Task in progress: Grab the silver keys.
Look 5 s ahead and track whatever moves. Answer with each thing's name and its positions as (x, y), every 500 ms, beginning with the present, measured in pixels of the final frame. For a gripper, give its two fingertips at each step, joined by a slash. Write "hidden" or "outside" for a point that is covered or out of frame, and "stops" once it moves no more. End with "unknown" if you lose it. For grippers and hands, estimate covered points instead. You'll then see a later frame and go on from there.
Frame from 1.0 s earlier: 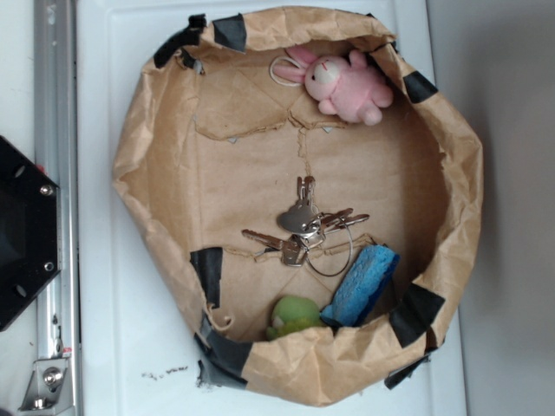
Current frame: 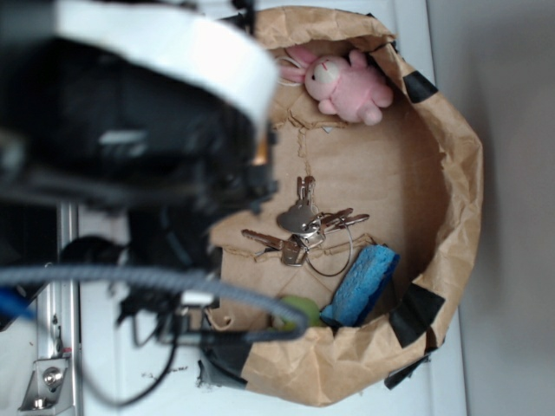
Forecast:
bunch of silver keys: (305, 229) (305, 229) (305, 229) (305, 229) (305, 229) (305, 229) (305, 229) (305, 229) (305, 229) (303, 223) (298, 213)
robot's right gripper: (201, 136)/(199, 253) (290, 149)/(267, 241) (301, 151)/(276, 239) (300, 151)/(276, 239) (335, 160)/(299, 229) (346, 173)/(294, 227) (339, 186)/(285, 237) (340, 199)/(288, 249) (347, 215)/(297, 263) (343, 224)/(313, 252) (330, 230)/(315, 244)

